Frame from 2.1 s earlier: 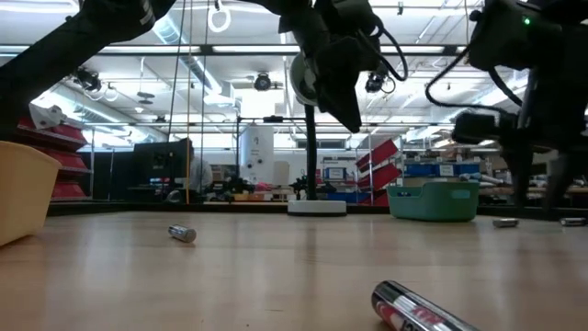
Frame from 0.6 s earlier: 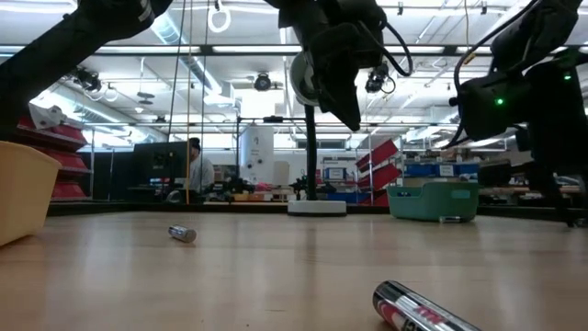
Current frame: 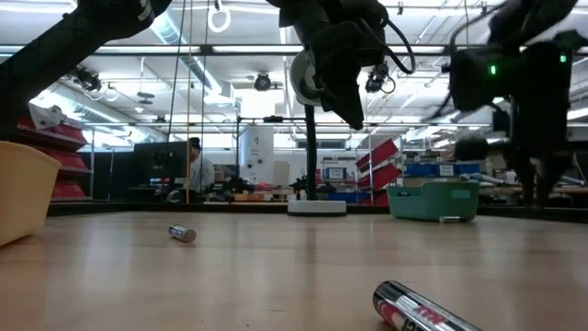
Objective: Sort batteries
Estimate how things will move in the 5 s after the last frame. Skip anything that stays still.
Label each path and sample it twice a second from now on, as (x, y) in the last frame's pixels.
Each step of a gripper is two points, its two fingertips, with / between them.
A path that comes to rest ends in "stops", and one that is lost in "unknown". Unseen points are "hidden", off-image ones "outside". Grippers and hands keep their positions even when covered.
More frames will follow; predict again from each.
robot's left gripper: (358, 127)/(359, 119) (367, 125)/(369, 117) (376, 131)/(383, 124) (352, 122)/(364, 118) (386, 59)/(403, 44) (418, 39)/(439, 19) (420, 37)/(441, 16) (423, 30)/(445, 9) (425, 27)/(447, 4) (424, 19)/outside outside
robot's right gripper: (535, 207)/(536, 207) (451, 166)/(452, 166) (439, 177)/(454, 178) (459, 140)/(468, 143) outside outside outside outside outside outside/(574, 144) outside

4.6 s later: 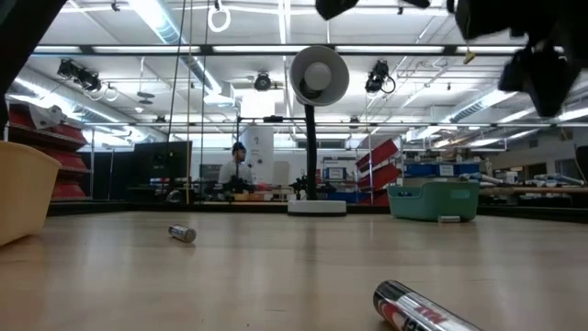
silver, black and red battery: (426, 316) (426, 316) (426, 316) (420, 316) (415, 316) stops
robot's left gripper: (424, 10)/outside outside outside outside outside outside outside outside outside outside (380, 3)/outside
robot's right gripper: (579, 69)/(549, 113) outside outside outside outside outside outside outside (478, 133)/(498, 142) (475, 205)/(506, 216) (435, 219)/(475, 227)

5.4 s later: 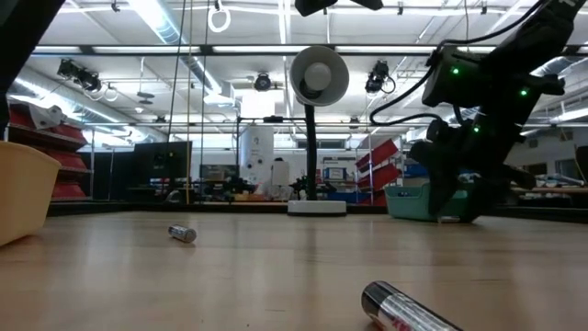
small silver and black battery: (450, 220) (453, 219) (458, 210) (443, 169) (418, 129) hidden hidden hidden hidden hidden hidden
robot's left gripper: (378, 7)/outside (376, 15)/outside (375, 17)/outside (374, 18)/outside (315, 33)/(319, 23) outside outside (197, 109)/(174, 98) (159, 205)/(127, 203) (188, 211)/(156, 216) (195, 237)/(172, 242)
robot's right gripper: (436, 221)/(469, 225) (447, 227)/(471, 227) (456, 227)/(476, 226) (429, 162)/(444, 168) (421, 141)/(434, 140) (423, 147)/(444, 151) (439, 26)/(451, 63) outside/(459, 16) outside/(459, 29) outside/(460, 38) outside/(457, 35)

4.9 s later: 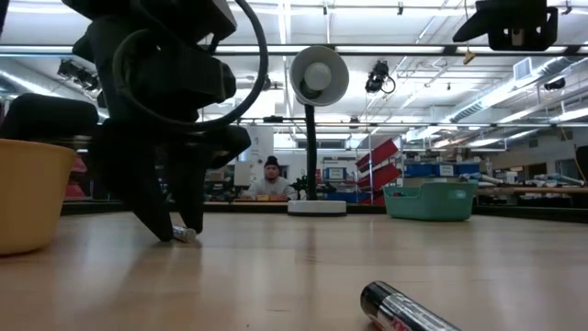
small silver and black battery: (182, 234) (168, 237) (122, 243) (70, 248) (64, 249) (70, 248) (104, 236) (308, 141) hidden hidden hidden
robot's left gripper: (197, 238)/(169, 245) (210, 214)/(210, 214) (222, 160)/(216, 158) (160, 159)/(87, 144) (137, 245)/(36, 261) (110, 257)/(57, 266) (111, 254)/(98, 257) (328, 134)/(328, 132) (409, 100)/(413, 97) (423, 126)/(426, 124) (413, 139)/(422, 134)
robot's right gripper: outside/(457, 36) outside/(455, 40) outside/(474, 17) outside/(473, 26) outside/(471, 27) outside/(471, 27) outside/(469, 27) outside/(542, 50) outside outside outside

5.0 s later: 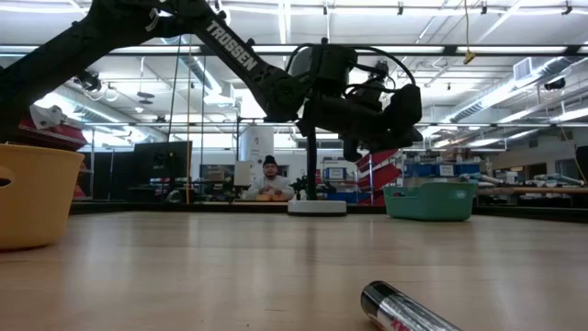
robot's left gripper: (413, 139)/(422, 134) (435, 117)/(446, 102) (478, 77)/(489, 56) (491, 70)/(505, 45) (500, 65)/(515, 36) (515, 54)/(532, 21) (527, 46)/(545, 9) (530, 54)/(551, 17) (529, 59)/(550, 24) (528, 65)/(550, 31) (526, 70)/(548, 37)

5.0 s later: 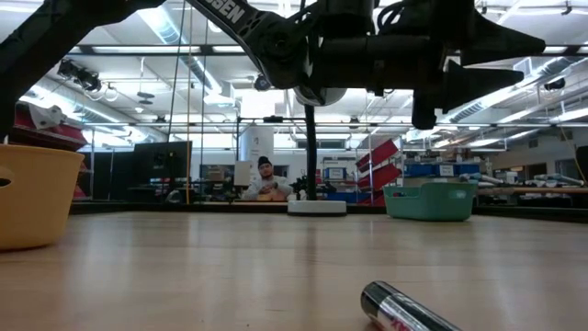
robot's left gripper: (526, 70)/(548, 37) (527, 68)/(549, 34) (530, 68)/(552, 34) (524, 74)/(545, 41) (521, 66)/(540, 32) (531, 53)/(551, 16) (534, 62)/(555, 25) (530, 67)/(552, 31) (531, 66)/(553, 30) (483, 29)/(494, 3) (465, 72)/(480, 46)

